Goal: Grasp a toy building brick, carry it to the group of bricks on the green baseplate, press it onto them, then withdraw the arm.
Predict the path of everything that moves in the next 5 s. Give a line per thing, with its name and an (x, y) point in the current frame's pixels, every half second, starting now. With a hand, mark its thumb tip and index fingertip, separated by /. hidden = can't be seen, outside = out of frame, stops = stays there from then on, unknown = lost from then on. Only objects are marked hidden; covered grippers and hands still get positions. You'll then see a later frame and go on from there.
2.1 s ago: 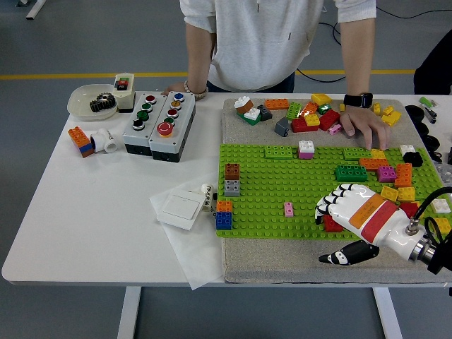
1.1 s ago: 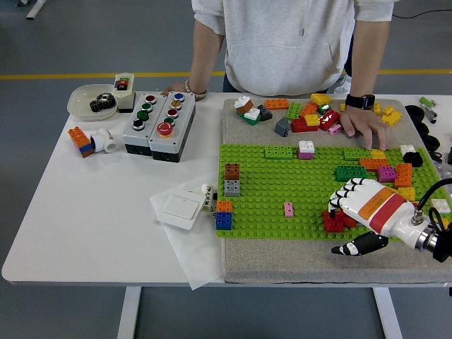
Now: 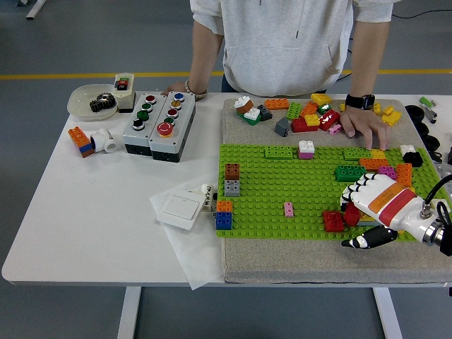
red toy brick: (352, 215) (355, 211) (358, 210) (357, 210) (358, 209) (360, 208) (363, 207) (365, 208) (368, 208) (369, 209) (373, 210)
white and black robot hand: (343, 243)/(343, 210) (347, 239)/(349, 206) (352, 239)/(354, 206) (354, 238)/(356, 204) (357, 237)/(360, 205) (360, 236)/(363, 204) (364, 235)/(368, 203) (367, 237)/(371, 206) (369, 236)/(374, 205) (371, 237)/(376, 206) (374, 236)/(380, 206)

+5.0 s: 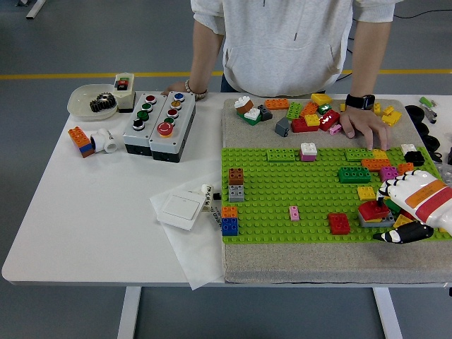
white and black robot hand: (374, 236)/(380, 206) (372, 237)/(378, 206) (371, 237)/(377, 207) (371, 239)/(376, 208) (371, 237)/(377, 206) (368, 221)/(376, 190) (362, 190)/(374, 160) (376, 143)/(378, 124) (429, 150)/(410, 131) (432, 159)/(412, 136) (432, 160)/(412, 137)
human hand with bead bracelet on the left: (188, 103)/(162, 95) (188, 103)/(162, 95) (188, 103)/(162, 95) (188, 103)/(162, 95) (187, 103)/(162, 95) (175, 82)/(157, 79) (148, 33)/(142, 39) (61, 23)/(54, 29) outside outside outside
human hand with black watch on the right: (351, 136)/(370, 149) (351, 136)/(370, 149) (351, 136)/(370, 149) (351, 136)/(370, 149) (357, 126)/(374, 139) (314, 80)/(324, 91) (183, 2)/(186, 9) (78, 2)/(85, 8) outside outside outside

